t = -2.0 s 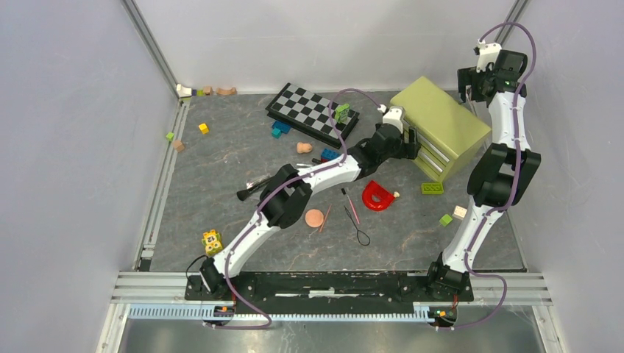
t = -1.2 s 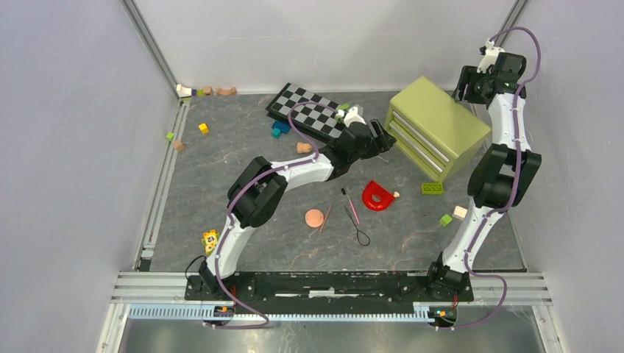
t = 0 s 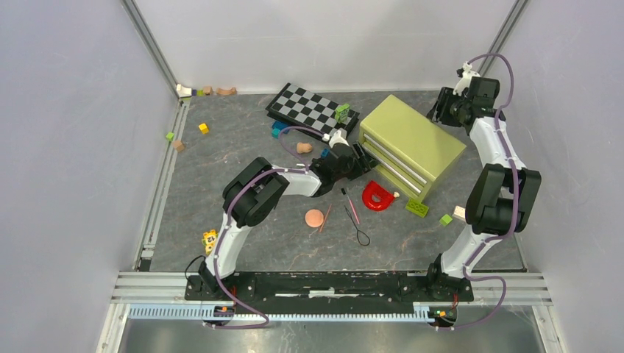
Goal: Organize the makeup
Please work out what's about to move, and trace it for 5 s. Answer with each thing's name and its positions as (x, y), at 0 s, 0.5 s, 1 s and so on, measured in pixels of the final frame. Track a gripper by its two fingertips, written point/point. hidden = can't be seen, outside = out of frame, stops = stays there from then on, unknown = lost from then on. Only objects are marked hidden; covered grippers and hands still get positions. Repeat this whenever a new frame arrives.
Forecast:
olive green drawer box: (412, 147) (412, 147) (412, 148) (411, 149) (410, 150) (408, 151) (404, 154) stops
red ring-shaped plastic piece: (377, 197) (377, 197) (377, 197) (377, 197) (377, 197) (376, 198) (368, 202) (364, 205) (362, 207) (362, 207) hidden
robot's left gripper: (367, 168)/(379, 162) (376, 166)/(382, 161) (383, 167)/(388, 161) (385, 171)/(389, 165) (388, 167)/(390, 164) (378, 173)/(380, 170) (367, 181)/(369, 178) (361, 184)/(363, 182) (354, 187)/(359, 183) (331, 174)/(343, 170) (257, 168)/(277, 162)
robot's right gripper: (427, 116)/(438, 118) (428, 117)/(438, 119) (425, 119)/(435, 122) (425, 119)/(435, 122) (429, 119)/(442, 122) (401, 122)/(416, 121) (388, 144)/(401, 141) (388, 144)/(402, 140) (382, 145)/(396, 140) (367, 154)/(380, 148) (328, 181)/(339, 174)

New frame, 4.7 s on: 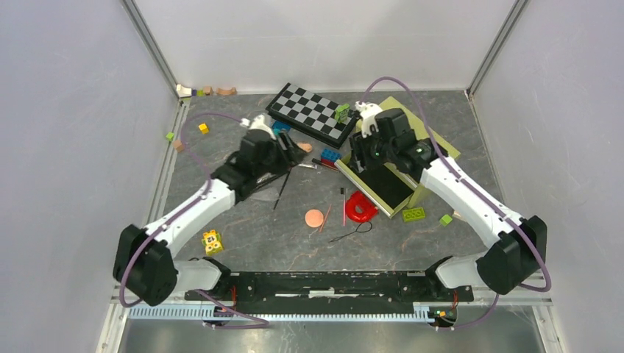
thin pink makeup brush: (344, 207) hidden hidden hidden hidden hidden (326, 187) hidden hidden hidden hidden
robot's left gripper: (291, 160)/(306, 153) (248, 172)/(270, 168) stops
robot's right gripper: (350, 162)/(362, 156) (326, 203)/(339, 197) (336, 213)/(347, 211) (337, 216)/(345, 215) (339, 219)/(346, 219) (343, 218)/(343, 218) (339, 209)/(339, 209) (355, 186)/(355, 186) (378, 179)/(378, 179) (380, 182)/(380, 182) (358, 181)/(358, 181)

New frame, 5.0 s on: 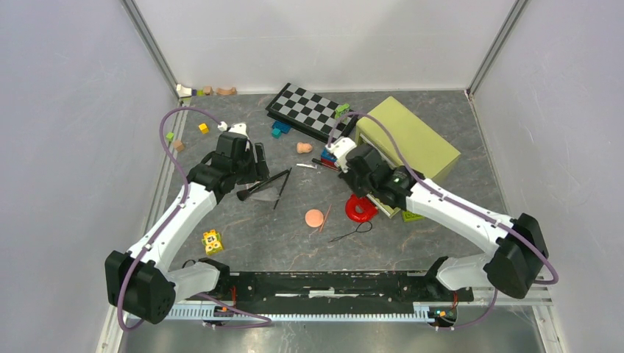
round peach makeup puff: (314, 217) (314, 217) (314, 217) (314, 217) (315, 217) (319, 203) (349, 179) hidden hidden hidden hidden
robot's right gripper: (352, 183)/(353, 182) (313, 214)/(322, 208) (312, 215)/(321, 209) (313, 214)/(321, 209) (318, 214)/(319, 213) (316, 206)/(316, 206) (357, 166)/(357, 166) (377, 168)/(377, 168) (373, 173)/(373, 173) (373, 180)/(374, 179) (374, 179)/(382, 174)

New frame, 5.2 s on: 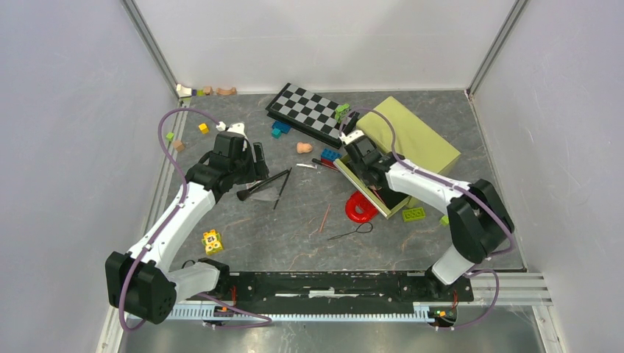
thin coral makeup stick: (325, 218) (325, 218) (325, 218) (325, 218) hidden hidden hidden hidden hidden hidden (372, 185)
robot's right gripper: (370, 177)/(379, 171) (336, 174)/(346, 169) (318, 215)/(329, 212) (320, 220)/(329, 218) (326, 218)/(326, 218) (320, 212)/(320, 212) (339, 174)/(339, 174) (361, 170)/(361, 170) (367, 178)/(367, 178) stops

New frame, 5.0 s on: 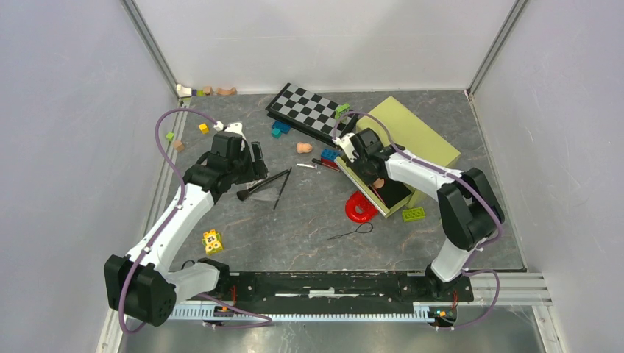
thin black makeup pencil: (283, 188) (283, 188) (283, 188) (283, 188) (283, 188) (287, 191) (295, 195) (308, 198) (329, 197) (350, 196) (354, 191)
robot's left gripper: (244, 173)/(266, 170) (244, 173)/(265, 169) (259, 182)/(278, 180) (279, 192)/(295, 194) (279, 190)/(294, 192) (287, 189)/(294, 190) (297, 190)/(297, 190) (313, 192)/(313, 192) (338, 185)/(338, 185) (353, 188)/(353, 188) (355, 188)/(355, 188)
robot's right gripper: (366, 179)/(369, 177) (369, 164)/(375, 159) (370, 167)/(377, 162) (372, 182)/(380, 177) (372, 183)/(380, 178) (371, 183)/(378, 178) (371, 185)/(379, 179) (370, 180)/(381, 175) (354, 168)/(368, 169) (349, 174)/(359, 177) (353, 175)/(353, 175)

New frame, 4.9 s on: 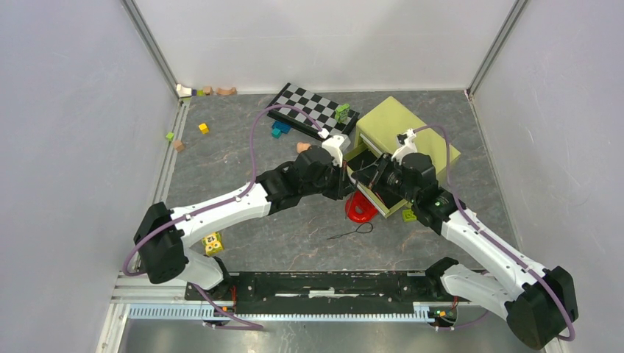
thin black makeup pencil: (354, 191) (358, 188) hidden hidden hidden hidden hidden (376, 181) stops
robot's left gripper: (355, 188)/(355, 188) (341, 185)/(358, 190) (275, 157)/(295, 156) (262, 167)/(284, 165) (257, 172)/(280, 169) (258, 172)/(281, 170) (258, 172)/(281, 170) (252, 174)/(276, 170) (257, 166)/(275, 164) (266, 173)/(281, 175) (273, 180)/(282, 182)
robot's right gripper: (353, 175)/(353, 175) (356, 171)/(356, 171) (369, 156)/(369, 156) (372, 164)/(372, 164) (369, 171)/(369, 171) (365, 174)/(368, 171) (362, 171)/(369, 165) (359, 155)/(368, 147) (359, 149)/(371, 141) (358, 157)/(370, 149) (358, 158)/(370, 149)

